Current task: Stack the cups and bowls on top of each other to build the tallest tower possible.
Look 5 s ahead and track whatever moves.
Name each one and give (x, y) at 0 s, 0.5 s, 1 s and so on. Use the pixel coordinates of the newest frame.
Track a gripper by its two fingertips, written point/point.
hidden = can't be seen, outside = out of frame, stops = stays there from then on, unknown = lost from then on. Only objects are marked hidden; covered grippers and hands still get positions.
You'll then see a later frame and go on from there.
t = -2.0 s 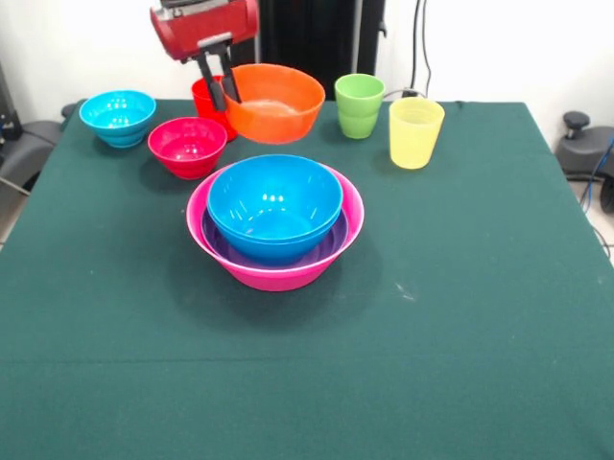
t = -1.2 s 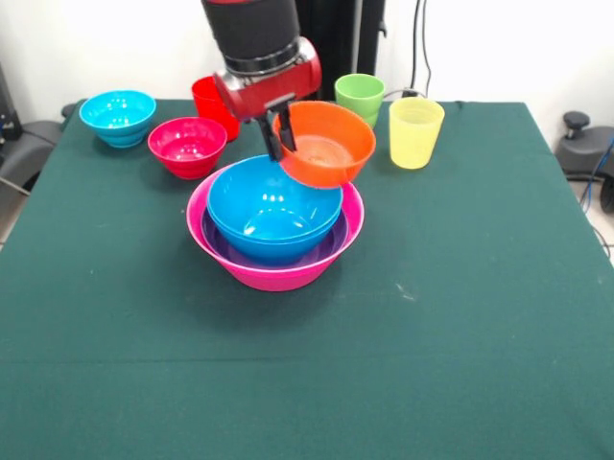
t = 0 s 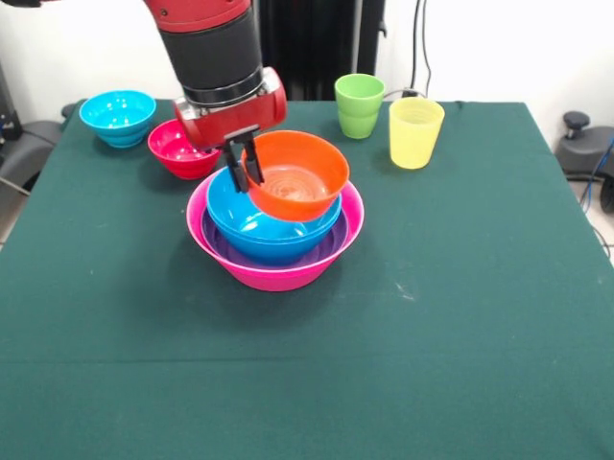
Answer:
orange bowl: (296, 175) (285, 172) (271, 206) stops
gripper: (255, 188)/(255, 188) (245, 185)/(245, 185) (256, 178)/(220, 191) (254, 176)/(219, 189) (253, 123)/(216, 136) (229, 57)/(188, 70) (144, 41)/(102, 53) (127, 47)/(85, 58) (156, 56)/(114, 69) (174, 63)/(134, 76) (169, 67)/(150, 74)

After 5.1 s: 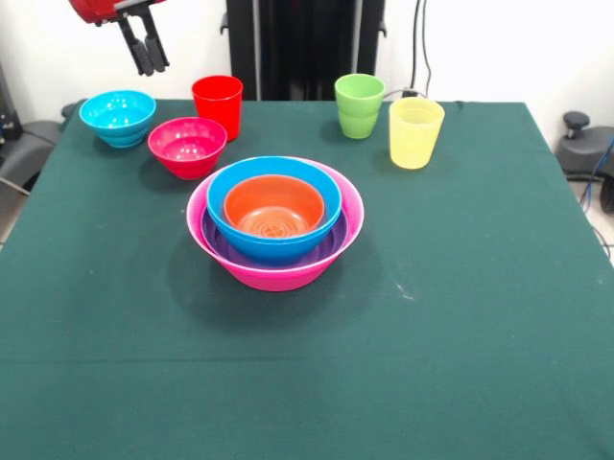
gripper: (162, 70)/(157, 71) (159, 69)/(159, 69) (179, 63)/(139, 76) (179, 63)/(139, 76) (174, 76)/(134, 88) (180, 85)/(142, 97) (182, 85)/(144, 97) (162, 91)/(124, 103) (165, 103)/(129, 115) (178, 116)/(144, 128) (193, 113)/(160, 126)

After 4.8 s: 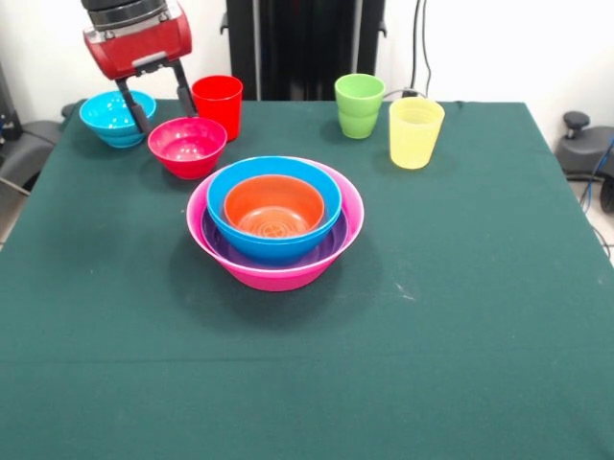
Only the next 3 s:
gripper: (190, 116)/(156, 129) (184, 106)/(150, 119) (168, 93)/(133, 106) (214, 125)/(182, 139) (275, 150)/(246, 167) (266, 157)/(235, 173) (247, 164)/(214, 179)

